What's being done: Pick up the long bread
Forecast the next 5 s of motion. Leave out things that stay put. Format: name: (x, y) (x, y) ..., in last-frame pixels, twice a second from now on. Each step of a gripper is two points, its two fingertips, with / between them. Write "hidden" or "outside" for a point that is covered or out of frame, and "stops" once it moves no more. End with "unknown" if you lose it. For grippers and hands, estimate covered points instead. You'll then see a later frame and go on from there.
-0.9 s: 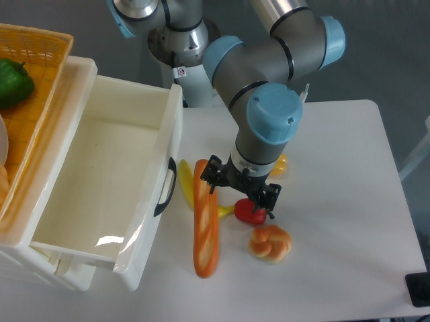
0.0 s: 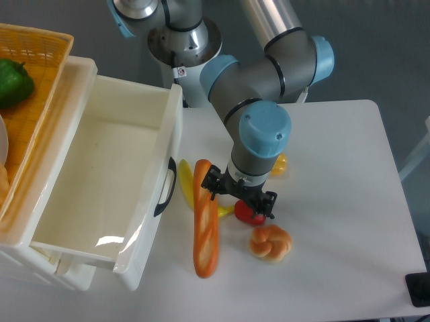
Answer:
long baguette bread: (206, 219) (206, 219) (206, 219) (206, 219) (206, 219) (208, 221) (209, 223) (211, 222) (220, 214) (230, 202) (226, 183)
gripper: (251, 215)/(214, 198) (248, 215)/(214, 199) (241, 214)/(207, 202) (232, 222)/(198, 211) (230, 224)/(196, 214) (228, 227)/(194, 217) (220, 228)/(205, 224) (213, 227)/(213, 227) (217, 220)/(217, 220) (233, 205)/(233, 205) (223, 187)/(223, 187)

